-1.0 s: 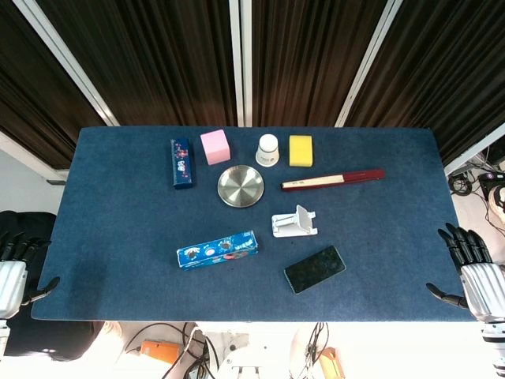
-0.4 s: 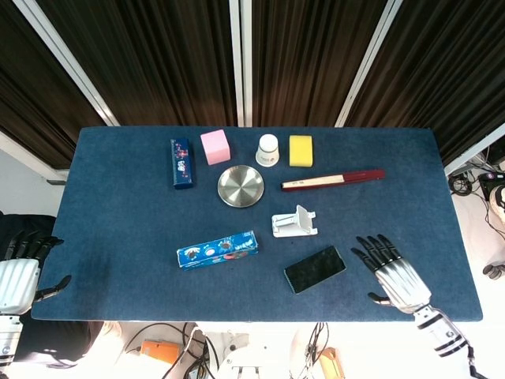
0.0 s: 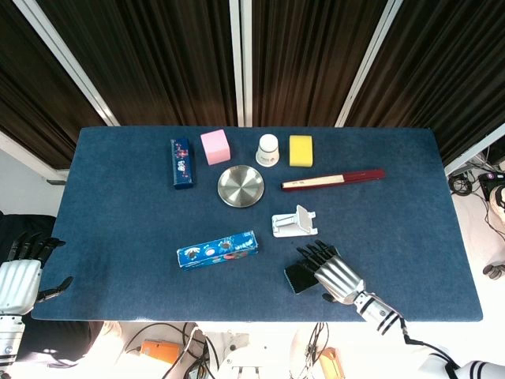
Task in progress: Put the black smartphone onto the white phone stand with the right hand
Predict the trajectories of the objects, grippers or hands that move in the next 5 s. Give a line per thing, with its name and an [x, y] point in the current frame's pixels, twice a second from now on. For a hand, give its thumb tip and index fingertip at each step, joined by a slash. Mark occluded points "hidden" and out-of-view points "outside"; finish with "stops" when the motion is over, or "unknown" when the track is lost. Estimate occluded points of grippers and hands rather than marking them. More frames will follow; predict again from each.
black smartphone: [315, 269] [315, 269] [315, 269] [312, 268] [307, 268] [311, 257] [316, 223] [306, 210] [304, 208] [303, 212] [301, 213]
right robot hand: [323, 295]/[297, 261] [305, 290]/[285, 262] [303, 288]/[285, 261] [301, 287]/[286, 257] [299, 288]/[283, 259] [303, 274]/[290, 239] [310, 236]/[304, 199] [302, 223]/[297, 187] [299, 220]/[294, 186] [298, 223]/[294, 189] [296, 224]/[291, 191]

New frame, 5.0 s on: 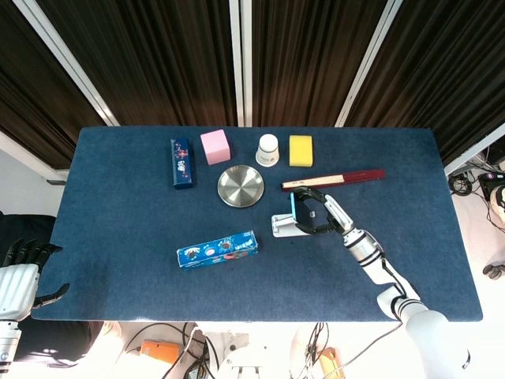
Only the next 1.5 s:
right robot hand: [296, 224]/[291, 191] [295, 228]/[291, 193] [297, 230]/[291, 188] [322, 231]/[321, 182]

